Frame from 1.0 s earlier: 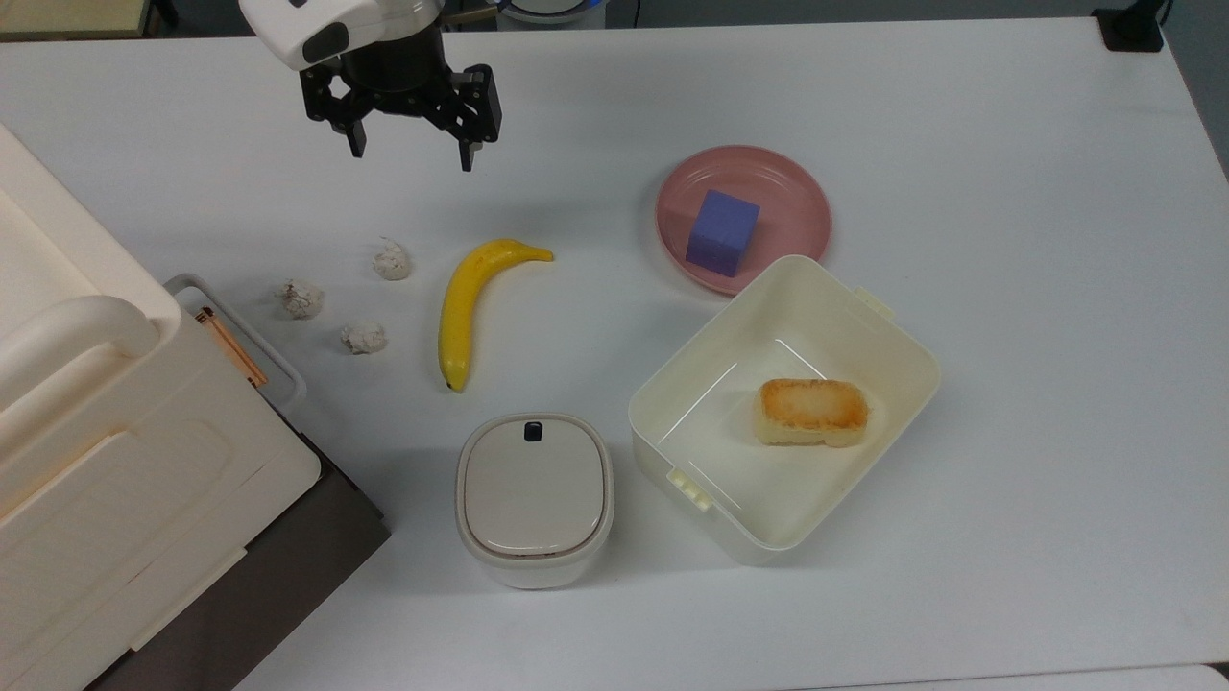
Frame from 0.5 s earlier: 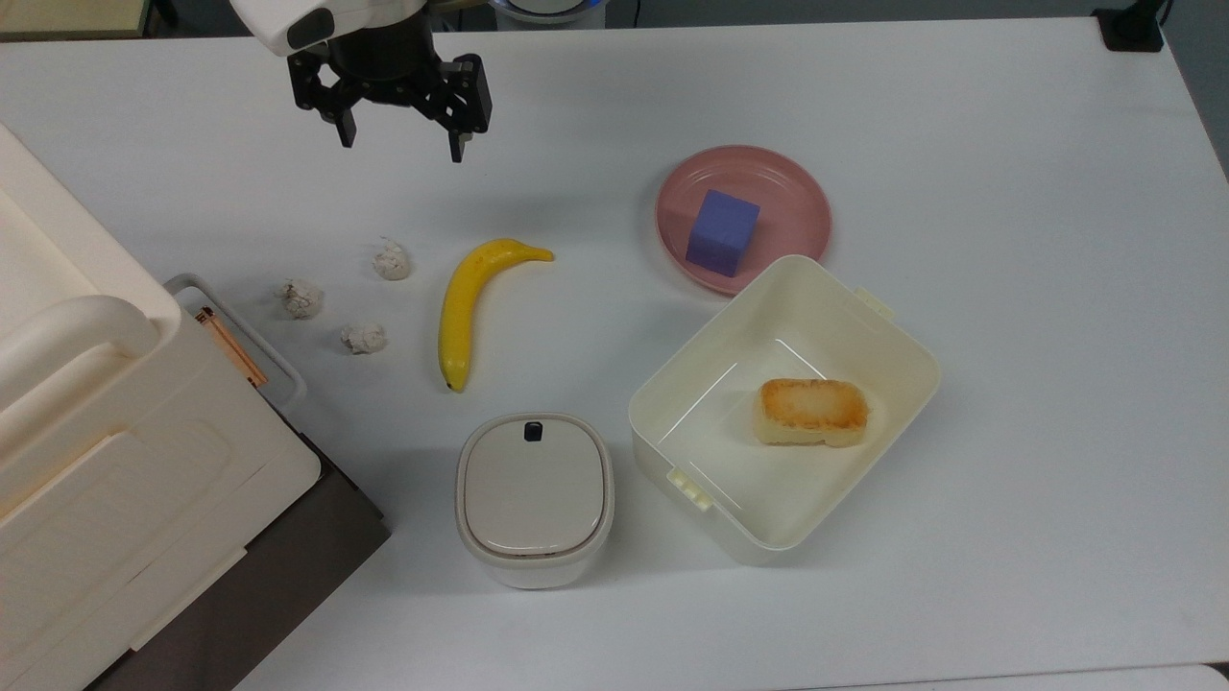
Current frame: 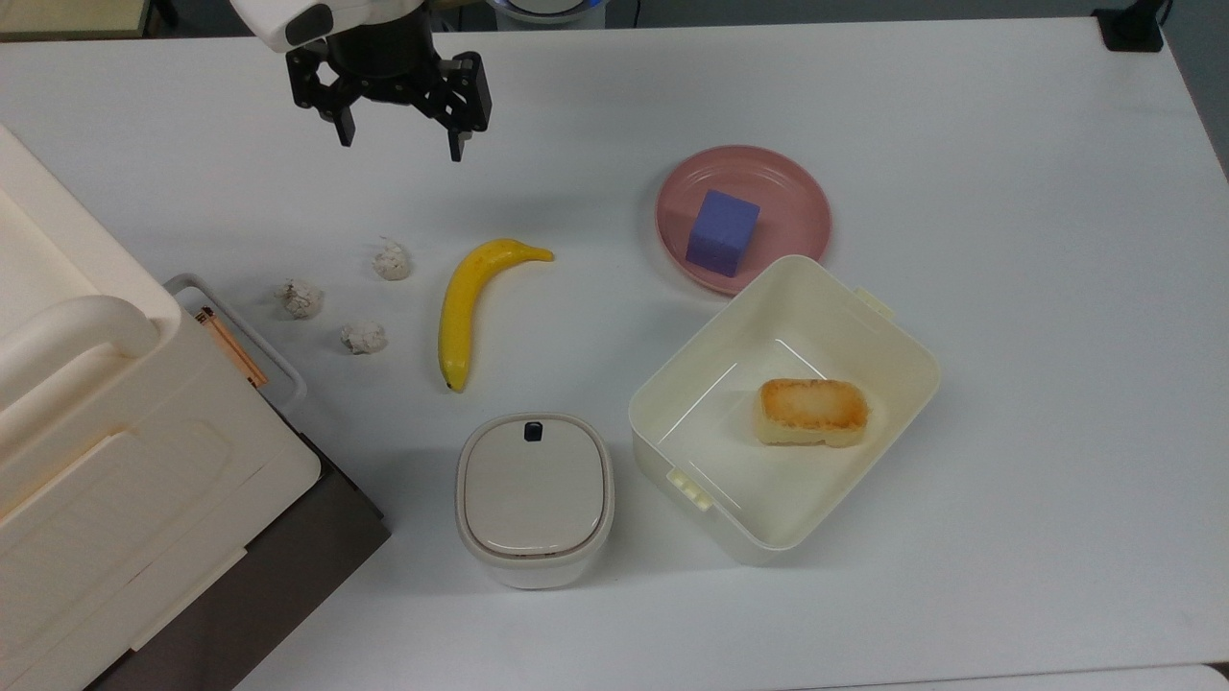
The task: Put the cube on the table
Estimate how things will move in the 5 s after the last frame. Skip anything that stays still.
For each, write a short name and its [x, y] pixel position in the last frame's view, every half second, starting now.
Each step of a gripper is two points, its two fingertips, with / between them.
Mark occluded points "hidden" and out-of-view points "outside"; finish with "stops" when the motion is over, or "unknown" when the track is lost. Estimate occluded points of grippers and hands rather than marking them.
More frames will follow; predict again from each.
purple cube: [722, 232] [722, 232] [722, 232] [722, 232] [722, 232] [722, 232] [722, 233] [723, 235] [726, 214] [531, 252] [524, 271]
gripper: [350, 140]/[452, 157] [356, 133]/[457, 150] [361, 134]/[461, 150] [376, 139]/[476, 153] [513, 159]/[611, 172] [669, 177]/[761, 192] [717, 216]/[800, 232] [723, 251]/[780, 266] [730, 227]/[782, 240] [522, 256]/[571, 272] [481, 290]/[559, 316]

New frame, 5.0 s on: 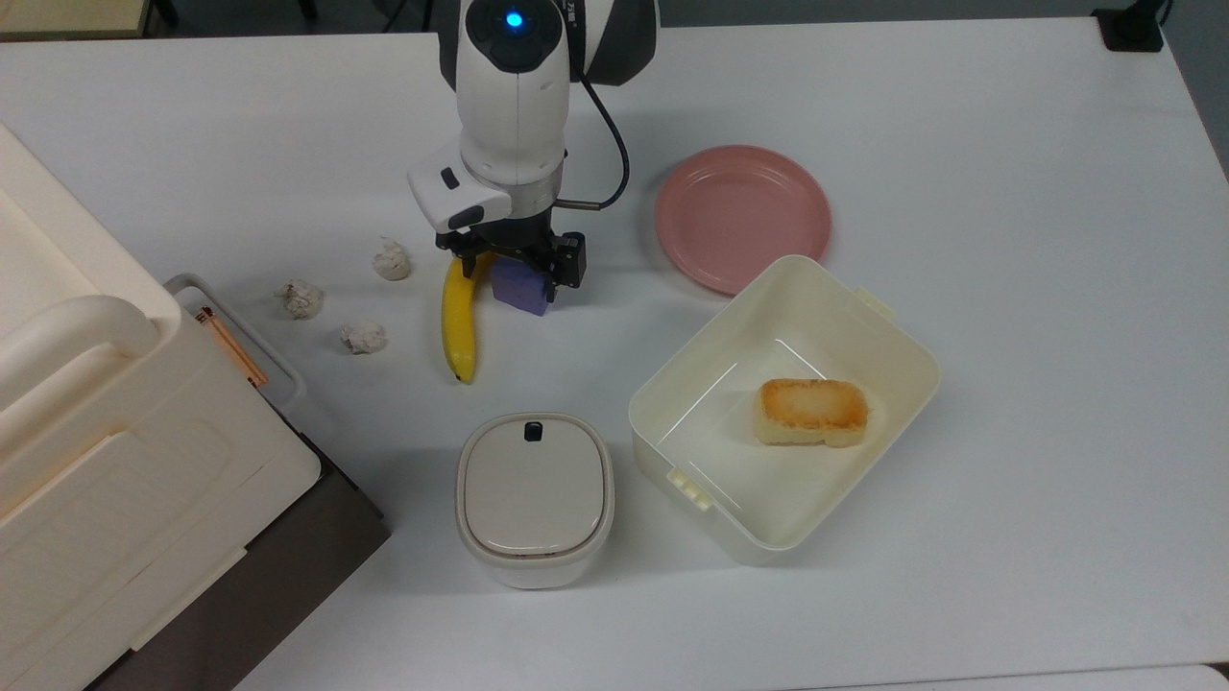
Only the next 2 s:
gripper: [479, 290]/[557, 317] [444, 228]/[532, 256] [319, 129]/[418, 149] [291, 115]/[387, 136] [292, 111]/[390, 131]

